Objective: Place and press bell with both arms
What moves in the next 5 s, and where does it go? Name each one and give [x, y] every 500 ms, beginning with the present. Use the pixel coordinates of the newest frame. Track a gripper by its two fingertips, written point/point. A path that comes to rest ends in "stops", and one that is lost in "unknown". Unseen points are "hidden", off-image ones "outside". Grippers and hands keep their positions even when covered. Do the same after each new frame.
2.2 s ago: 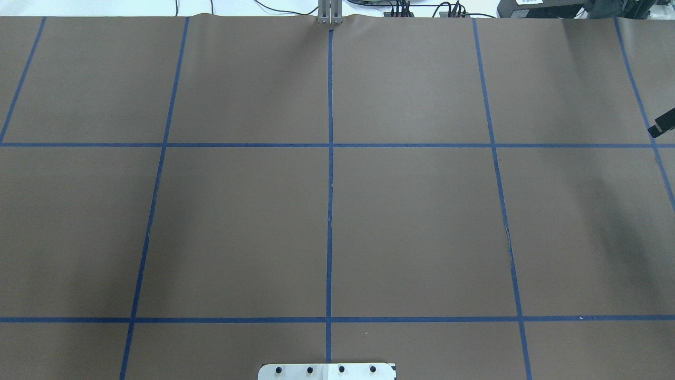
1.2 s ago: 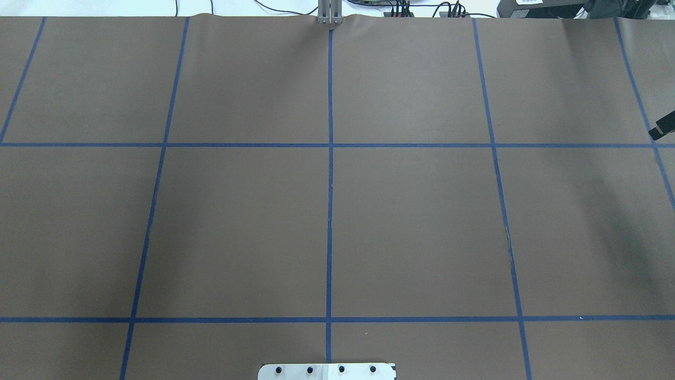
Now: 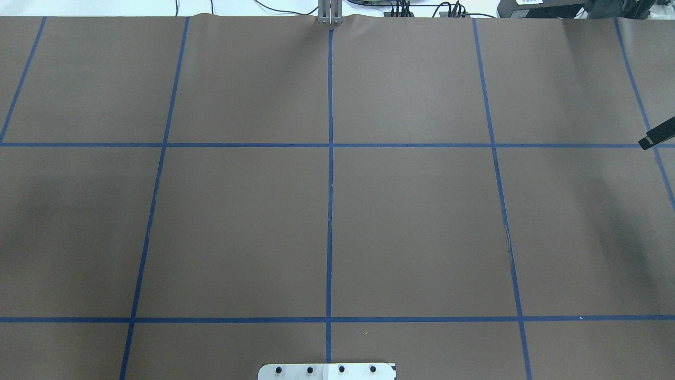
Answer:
robot's right gripper: [643, 145]/outside [634, 150]/[666, 136] [625, 153]/[655, 139] [621, 155]/[650, 140] [618, 157]/[647, 142] stops

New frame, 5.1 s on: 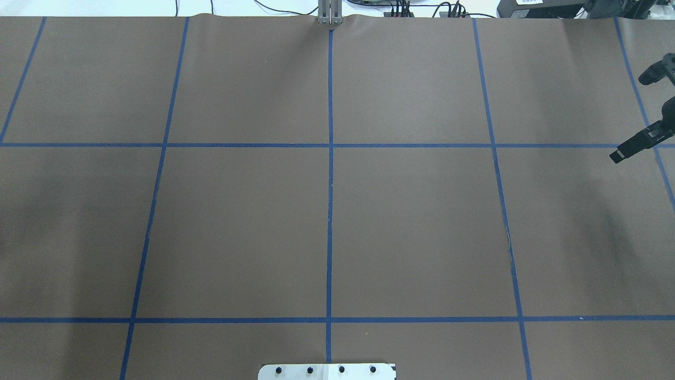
light blue call bell: hidden hidden [165, 175] [262, 177] [289, 185] [316, 193] [329, 197] stops
robot's left gripper: outside outside/[25, 189] [160, 177]/[191, 176] [273, 181]/[302, 176] [310, 191]/[336, 187] [314, 197]/[340, 194] [316, 200]/[342, 197] [317, 200]/[343, 197] [320, 201]/[346, 199] [318, 200]/[349, 197] [314, 177]/[347, 172]
robot's right gripper: [614, 159]/[642, 144] [613, 159]/[642, 144] [613, 159]/[642, 144] [613, 159]/[642, 144] [612, 159]/[641, 144] [610, 160]/[638, 145] [609, 161]/[637, 145] [609, 160]/[637, 145] [609, 160]/[637, 145] [608, 159]/[636, 143] [584, 147]/[615, 134]

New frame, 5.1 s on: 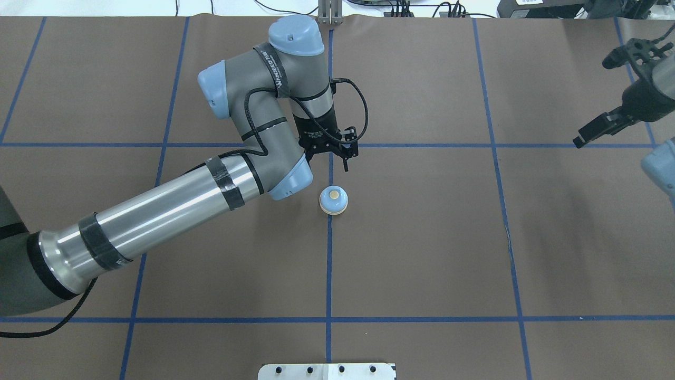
robot's left gripper: [310, 173]/[343, 168] [245, 157]/[278, 151] [173, 158]/[205, 156] [159, 152]/[191, 150] [158, 152]/[191, 150] [158, 152]/[190, 150] [158, 151]/[190, 149] [141, 151]/[174, 148] [71, 143]/[103, 144] outside outside
robot's right gripper: [575, 144]/[607, 132] [463, 138]/[500, 133] [375, 161]/[391, 163] [339, 177]/[339, 177] [333, 193]/[333, 193] [332, 200]/[332, 200] [331, 196]/[331, 196] [389, 165]/[389, 165] [516, 132]/[516, 132] [610, 115]/[633, 116] [672, 110]/outside

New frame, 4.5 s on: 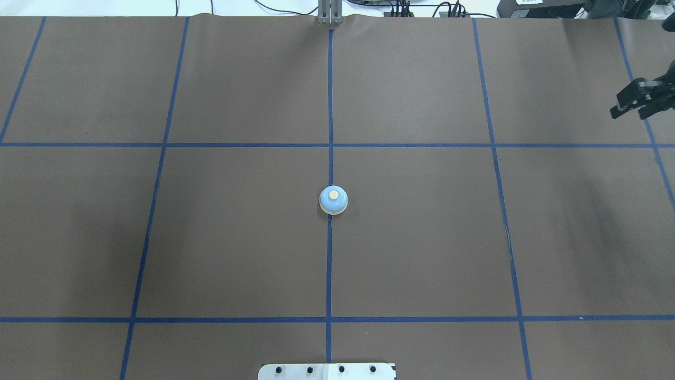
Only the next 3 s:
robot's right gripper: [611, 115]/[635, 116] [673, 110]/outside outside outside outside outside outside

